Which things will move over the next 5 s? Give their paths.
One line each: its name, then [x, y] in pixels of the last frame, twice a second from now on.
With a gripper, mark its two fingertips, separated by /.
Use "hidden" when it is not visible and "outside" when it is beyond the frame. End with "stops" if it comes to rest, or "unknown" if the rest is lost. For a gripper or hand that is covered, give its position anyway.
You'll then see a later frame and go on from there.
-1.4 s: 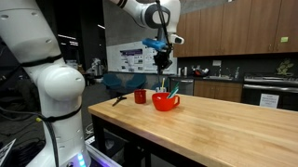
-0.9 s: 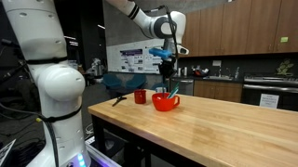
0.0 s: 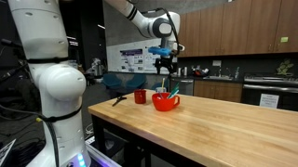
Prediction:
yellow pencil: [162, 87] [162, 87] [162, 87] [162, 87] [162, 87] [162, 87] [163, 87] [164, 86] [166, 83] [167, 79] [167, 75]
white cup: [161, 92] [161, 92] [161, 92] [161, 92] [161, 92] [161, 92] [161, 92] [164, 93] [168, 93] stops
gripper: [169, 80]/[159, 76] [167, 80]/[156, 77] [166, 81]/[154, 79] [165, 79]/[154, 79] [168, 80]/[157, 81] [170, 81]/[158, 82] [169, 83]/[161, 84] [166, 84]/[164, 84] [167, 81]/[166, 82] [168, 75]/[167, 75] [170, 66]/[169, 66]

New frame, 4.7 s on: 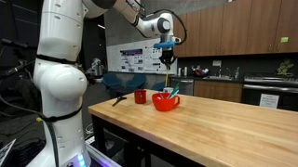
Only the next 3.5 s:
yellow pencil: [167, 77] [167, 74] [168, 75] [170, 80] [171, 85] [172, 90] [172, 92] [172, 93]
gripper: [168, 71]/[167, 71] [171, 64]/[170, 64] [170, 67]/[169, 66] [173, 72]/[172, 72] [175, 80]/[174, 79] [176, 85]/[174, 85] [180, 85]/[172, 82] [181, 80]/[170, 76]

